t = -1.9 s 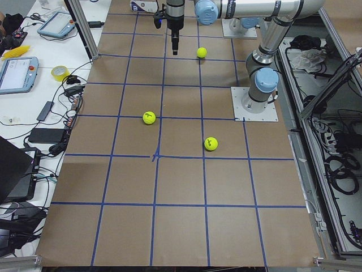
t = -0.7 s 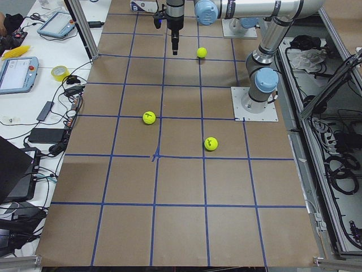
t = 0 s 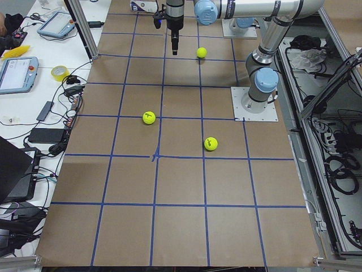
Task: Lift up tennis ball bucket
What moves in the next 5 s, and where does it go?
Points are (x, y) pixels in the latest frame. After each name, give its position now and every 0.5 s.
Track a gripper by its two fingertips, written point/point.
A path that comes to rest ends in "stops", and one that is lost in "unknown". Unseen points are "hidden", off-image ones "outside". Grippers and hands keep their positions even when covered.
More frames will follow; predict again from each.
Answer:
robot's right gripper: outside outside outside (134, 6)/outside (134, 9)/(137, 3) (134, 11)/(136, 4) (134, 10)/(135, 4) (133, 10)/(134, 4) (133, 7)/(134, 2) (132, 4)/outside (137, 20)/(133, 14)

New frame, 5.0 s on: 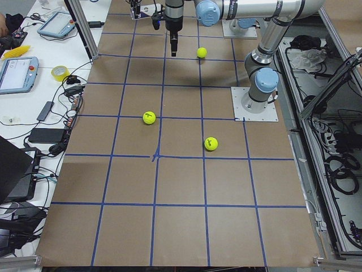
clear tennis ball can with white label: (147, 11) (149, 26) (152, 42) (155, 52) (156, 57) (158, 60) stops
robot's left gripper: (174, 57)/(173, 46) (172, 63)/(169, 51) (172, 66)/(168, 54) (172, 67)/(168, 55) (172, 67)/(168, 55) (173, 67)/(169, 55) (173, 67)/(169, 55) (173, 67)/(169, 55) (173, 68)/(169, 56) (171, 68)/(168, 55) (160, 64)/(157, 49)
robot's right gripper: (136, 18)/(133, 13) (144, 35)/(136, 30) (156, 51)/(145, 48) (162, 65)/(151, 64) (164, 71)/(153, 71) (163, 70)/(153, 70) (166, 71)/(155, 71) (166, 68)/(152, 68) (162, 52)/(148, 51) (161, 20)/(149, 17) outside

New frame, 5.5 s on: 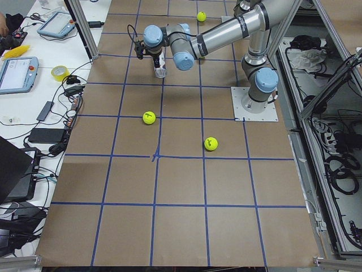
clear tennis ball can with white label: (159, 62) (159, 62) (159, 62) (159, 61) (157, 59) (146, 50) (142, 51) (140, 55) (139, 58) stops
robot's left gripper: (157, 64)/(155, 48) (159, 71)/(157, 57) (159, 74)/(157, 60) (161, 70)/(159, 56) (161, 68)/(159, 58) (148, 54)/(147, 52) (139, 42)/(138, 42) (136, 42)/(136, 41) (137, 47)/(137, 47) (138, 49)/(138, 48) (139, 49)/(140, 42)

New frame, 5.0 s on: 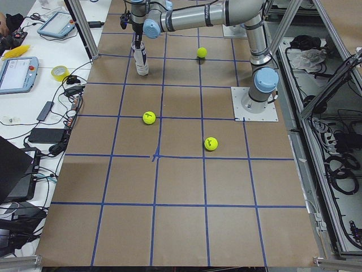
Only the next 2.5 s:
robot's left gripper: (139, 49)/(140, 43) (141, 41)/(142, 29) (141, 41)/(142, 29) (146, 50)/(148, 38) (156, 51)/(158, 39) (161, 53)/(162, 41)

